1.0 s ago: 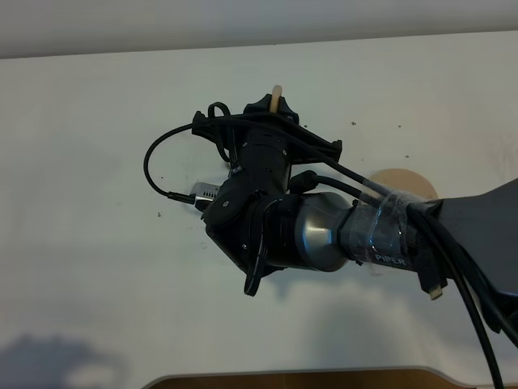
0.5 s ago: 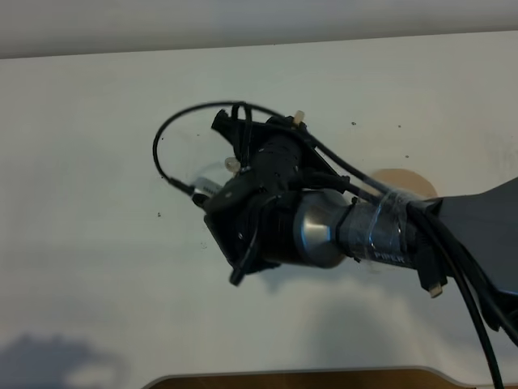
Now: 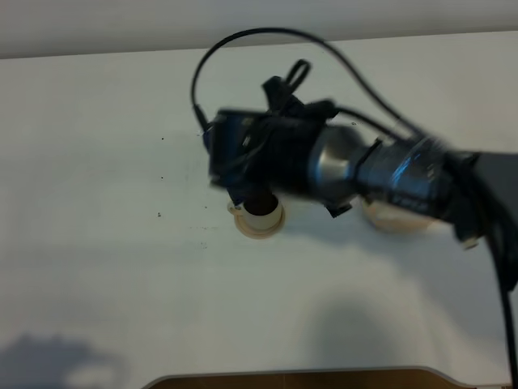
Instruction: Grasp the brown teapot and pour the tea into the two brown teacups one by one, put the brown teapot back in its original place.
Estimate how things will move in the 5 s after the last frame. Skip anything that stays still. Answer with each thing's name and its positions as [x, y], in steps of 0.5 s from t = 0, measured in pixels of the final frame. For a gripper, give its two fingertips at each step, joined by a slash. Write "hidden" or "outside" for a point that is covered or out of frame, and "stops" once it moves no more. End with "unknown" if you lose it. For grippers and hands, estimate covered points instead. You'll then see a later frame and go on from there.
brown teapot: hidden [312, 198] [329, 205] [359, 175] [389, 178] [404, 183] [405, 188] stops
black robot gripper: [316, 160]/[321, 151] [347, 205]/[349, 195] [365, 217]/[367, 207] [395, 190]/[399, 180] [423, 195]/[428, 186] [435, 201]/[441, 192] [434, 207]/[441, 198] [432, 211]/[445, 195] [431, 216]/[450, 193] outside outside

